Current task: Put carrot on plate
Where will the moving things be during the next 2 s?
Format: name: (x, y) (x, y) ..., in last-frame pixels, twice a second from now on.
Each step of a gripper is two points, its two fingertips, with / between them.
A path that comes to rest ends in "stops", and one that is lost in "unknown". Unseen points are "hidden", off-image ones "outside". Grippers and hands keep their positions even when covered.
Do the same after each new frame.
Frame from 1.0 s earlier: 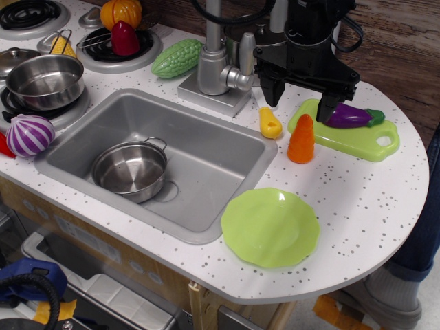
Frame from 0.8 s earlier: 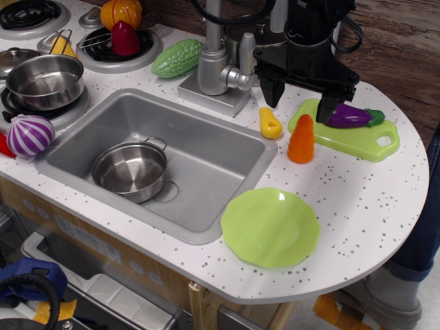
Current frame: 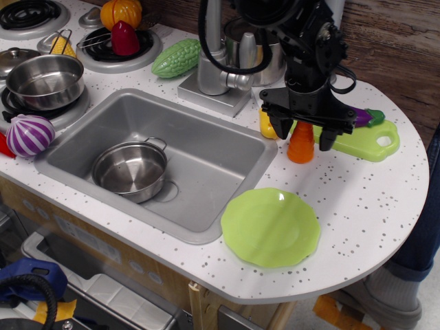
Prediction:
orange toy carrot: (301, 140) (295, 137) (290, 129) (279, 159) (267, 199)
black robot gripper: (283, 139)/(324, 151) (280, 138)/(309, 146) (274, 129)/(307, 138) (261, 159)/(296, 168) (247, 199)/(286, 204)

